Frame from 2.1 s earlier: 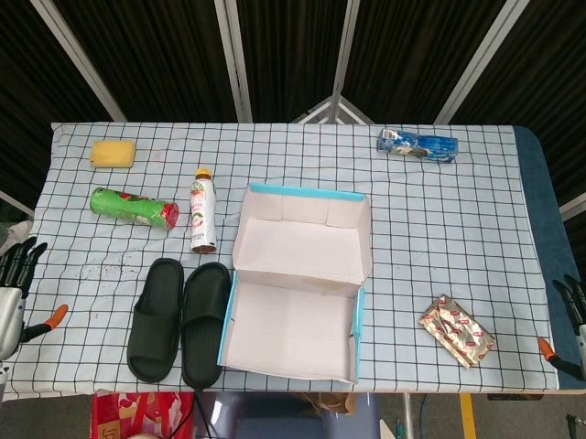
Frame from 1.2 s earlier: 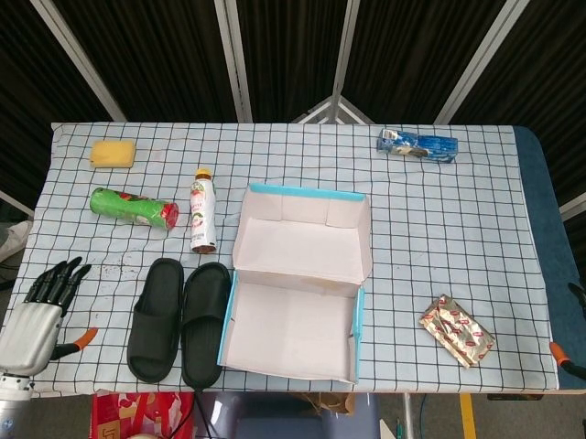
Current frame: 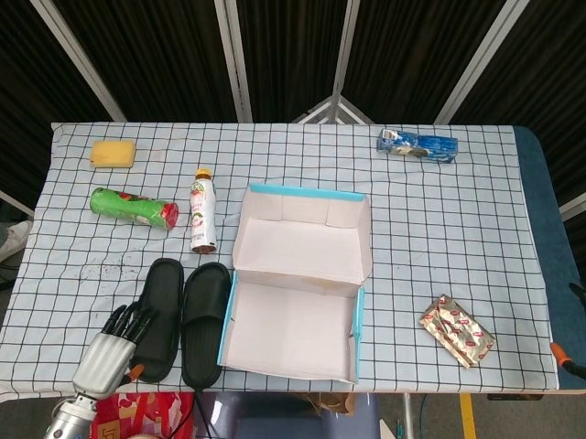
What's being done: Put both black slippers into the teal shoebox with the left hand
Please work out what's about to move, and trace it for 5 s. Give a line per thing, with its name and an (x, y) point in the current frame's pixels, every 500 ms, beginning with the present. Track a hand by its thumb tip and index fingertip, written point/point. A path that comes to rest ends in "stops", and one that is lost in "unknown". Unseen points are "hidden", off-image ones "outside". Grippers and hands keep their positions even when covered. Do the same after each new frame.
black slipper: (156, 320) (156, 320) (157, 321) (142, 307) (183, 279) (291, 274) (290, 284) (288, 286) (286, 287) (288, 286) (294, 288)
teal shoebox: (297, 284) (297, 284) (297, 284) (297, 284) (297, 284) (297, 284) (297, 284) (297, 284) (291, 279) (290, 272) (297, 272)
left robot hand: (142, 366)/(157, 312) (148, 366)/(164, 312) (146, 359)/(161, 306) (131, 348)/(138, 304) (154, 312)/(182, 288) (229, 286)/(303, 294) (241, 290)/(312, 304) (244, 290)/(311, 305) (248, 289)/(312, 303) (252, 287)/(313, 301) (257, 290)/(318, 304)
right robot hand: (552, 344)/(570, 284) (549, 344)/(567, 284) (546, 345)/(561, 284) (544, 346)/(559, 285) stops

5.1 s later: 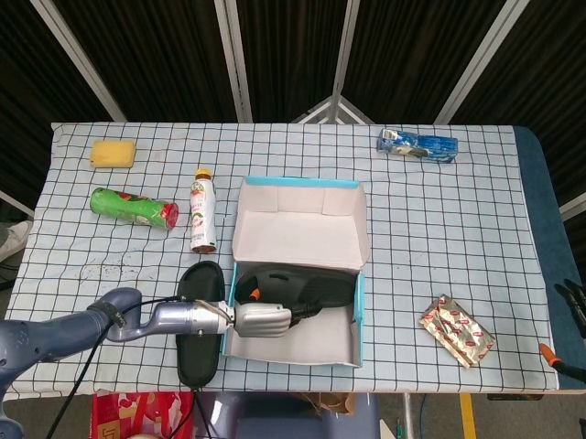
black slipper: (200, 324) (200, 324) (200, 324) (200, 324) (200, 324) (200, 324) (200, 324) (199, 323) (188, 314) (171, 279) (249, 232)
left robot hand: (258, 290)/(319, 305) (259, 287)/(322, 300) (256, 292)/(319, 302) (237, 290)/(279, 284) (204, 300)/(224, 266) (176, 323)/(185, 261) (190, 321)/(196, 264) (193, 318)/(199, 267) (185, 309)/(193, 262) (169, 278)/(186, 235) (233, 251)/(282, 222)

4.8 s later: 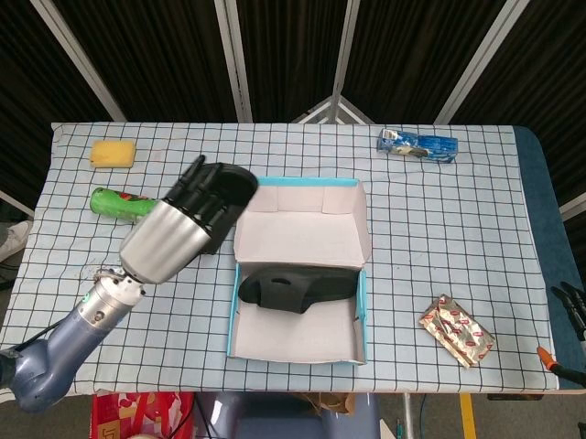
black slipper: (298, 288) (298, 288) (298, 288) (298, 288) (298, 288) (298, 288) (297, 289) (293, 292) (288, 296) stops
black slipper: (212, 209) (322, 278) (325, 291) (322, 309) (314, 318) (308, 324) (298, 331) (290, 337) (282, 340) (279, 336) (279, 335)
teal shoebox: (299, 271) (299, 271) (299, 271) (299, 271) (299, 271) (299, 271) (299, 272) (295, 276) (289, 278) stops
left robot hand: (197, 230)/(231, 196) (305, 293)/(384, 274) (317, 309)/(384, 283) (317, 321)/(372, 294) (311, 327)/(364, 301) (306, 330)/(358, 306) (300, 335)/(351, 314) (295, 338)/(345, 319) (292, 334)/(339, 316) (288, 327)/(334, 310) (274, 326)/(324, 308)
right robot hand: (537, 348)/(551, 288) (545, 348)/(560, 287) stops

